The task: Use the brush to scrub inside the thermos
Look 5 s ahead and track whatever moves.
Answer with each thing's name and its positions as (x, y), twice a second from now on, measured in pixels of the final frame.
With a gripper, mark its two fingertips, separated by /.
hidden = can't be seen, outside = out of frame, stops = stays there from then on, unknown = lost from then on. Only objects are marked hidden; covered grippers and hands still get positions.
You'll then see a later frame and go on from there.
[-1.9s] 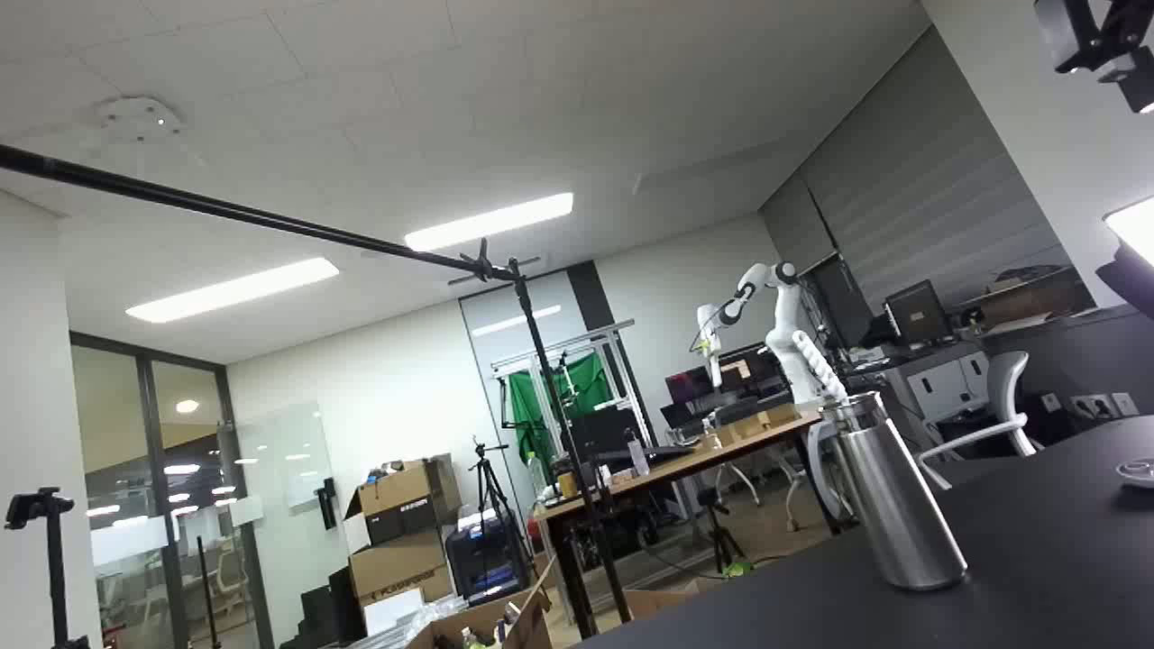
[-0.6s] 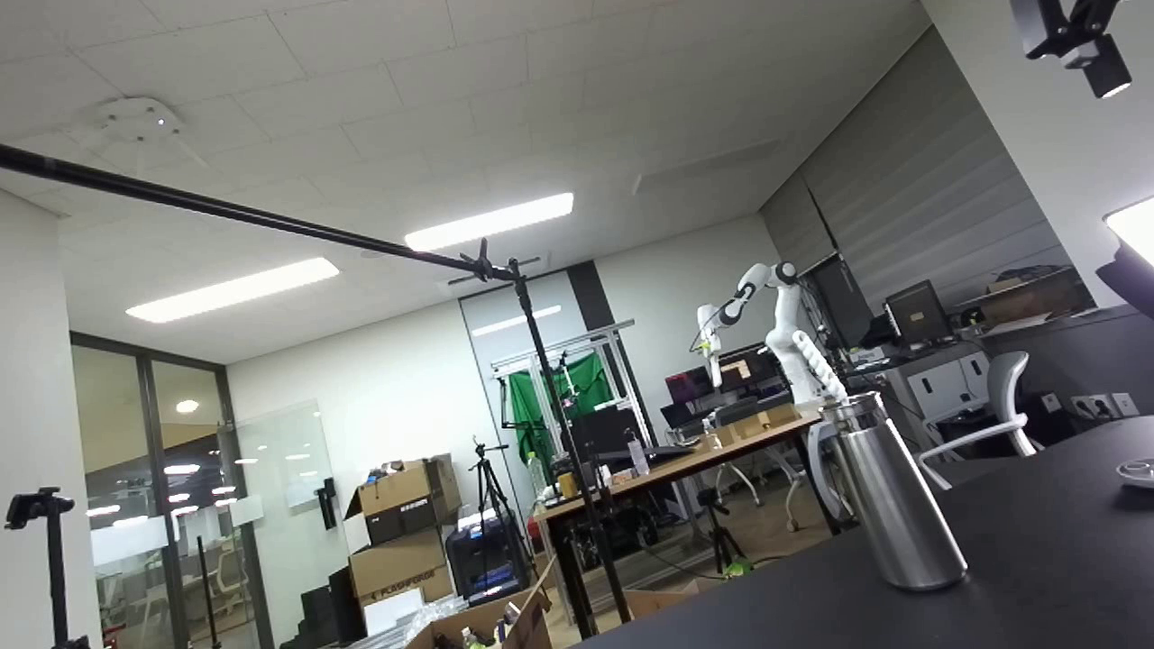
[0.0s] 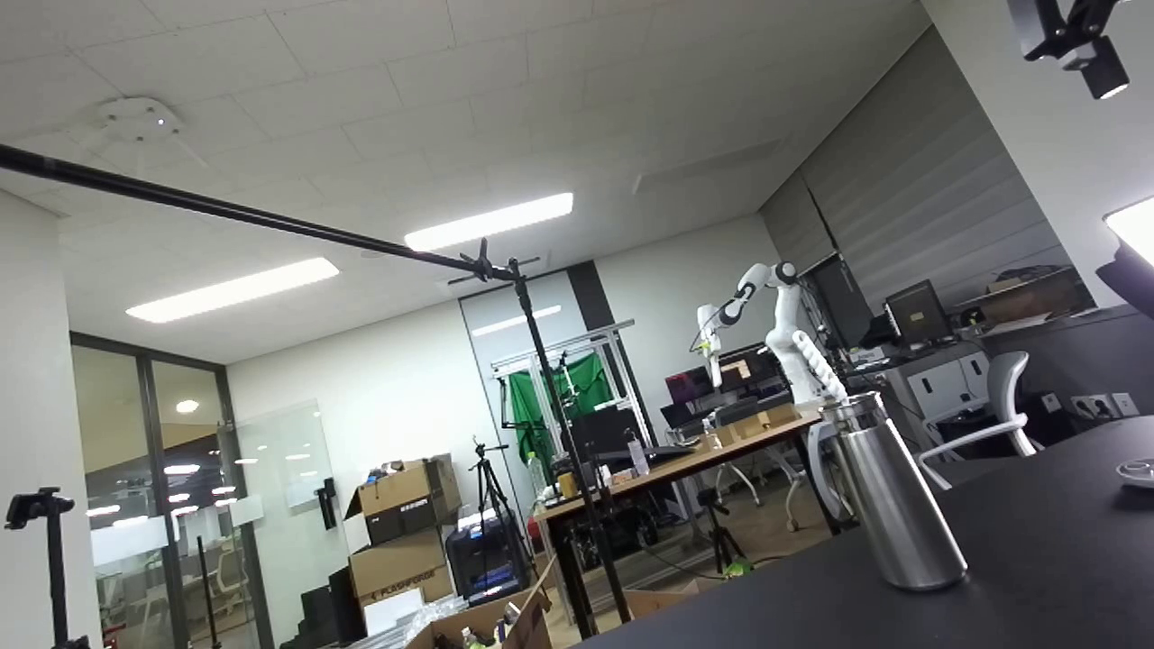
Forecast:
gripper: outside/(1117, 90) outside/(1117, 90) outside/(1112, 87) outside/(1109, 87) outside/(1097, 90) (1096, 113)/(1016, 146) (1024, 163)/(961, 193) (1026, 169)/(969, 200) (959, 231)/(919, 259) (859, 274)/(839, 286) (832, 285)/(831, 277)

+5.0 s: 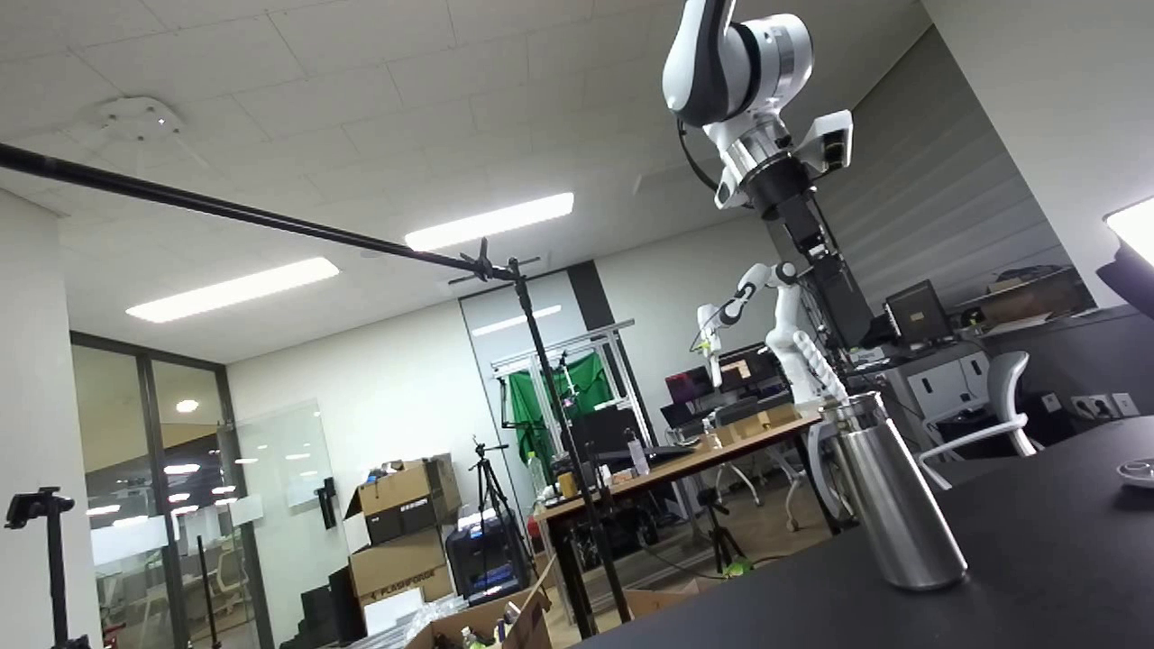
white bottle brush: (828, 377) (828, 377) (828, 377) (828, 377) (828, 377) (828, 377) (829, 378) (832, 380) (841, 371) (841, 348) (824, 326)
gripper: (832, 285)/(831, 277) (830, 287)/(831, 278) (827, 305)/(852, 287) (822, 308)/(858, 288) (797, 332)/(835, 316) (790, 352)/(825, 338) (792, 366)/(815, 356) (810, 361)/(817, 358) (826, 348)/(830, 345) (826, 304)/(829, 302) (809, 265)/(812, 263)

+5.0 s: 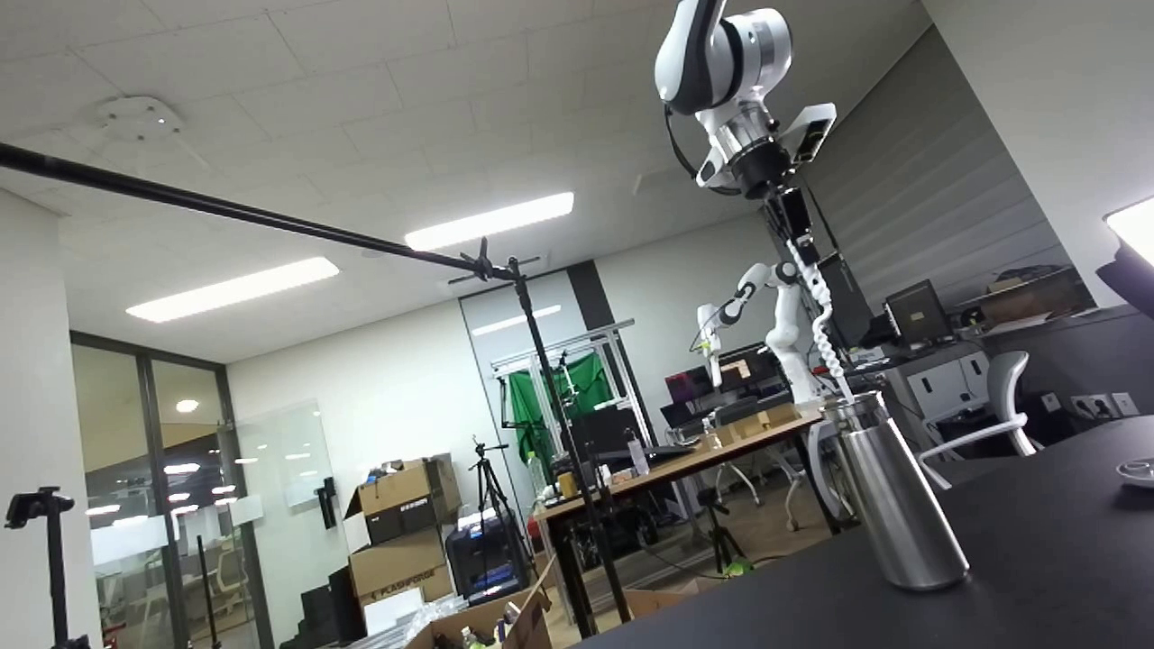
white bottle brush: (824, 326) (851, 342) (863, 355) (856, 335) (856, 329) (874, 355) (875, 347) (872, 324) (870, 315) stops
stainless steel thermos: (891, 492) (891, 492) (893, 492) (896, 492) (908, 491) (933, 489) (948, 489) (947, 490) (949, 493) stops
gripper: (809, 265)/(812, 263) (838, 296)/(839, 294) (858, 327)/(859, 326) (846, 272)/(847, 270) (849, 266)/(850, 264) (873, 323)/(873, 321) (856, 294)/(857, 292) (845, 253)/(845, 251) (886, 309)/(886, 306) (881, 311)/(881, 308) (838, 238)/(838, 235)

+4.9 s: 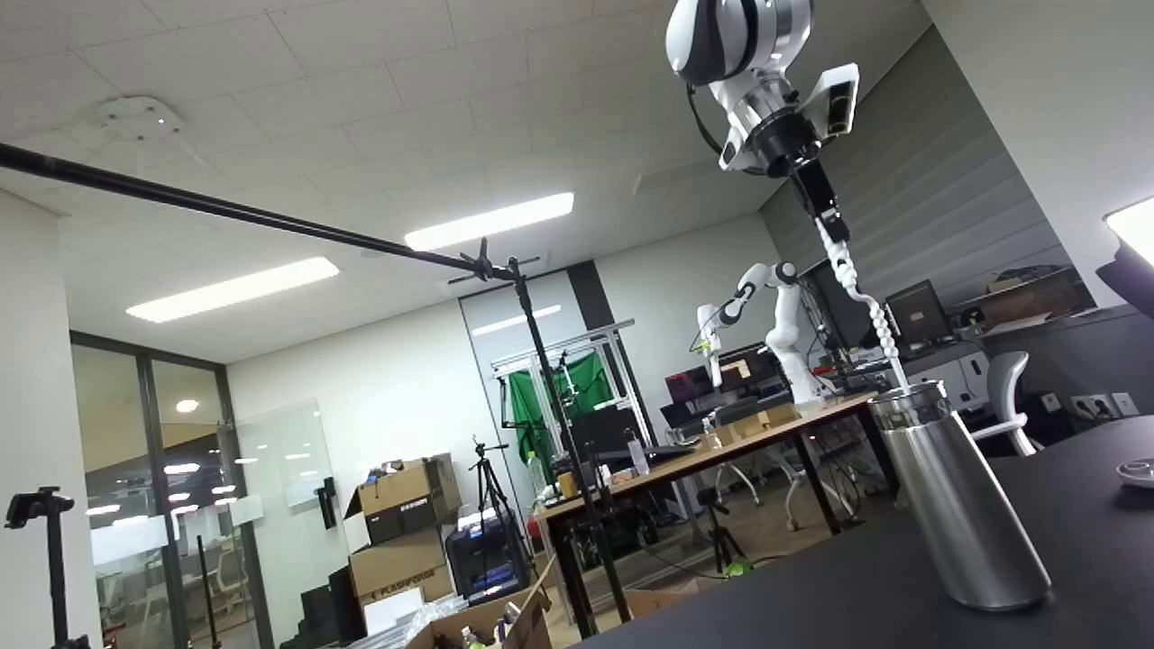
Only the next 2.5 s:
white bottle brush: (867, 305) (891, 335) (908, 358) (893, 344) (881, 353) (873, 368)
gripper: (840, 243)/(841, 240) (869, 278)/(870, 275) (901, 329)/(902, 326) (863, 269)/(864, 265) (848, 231)/(850, 217) unknown

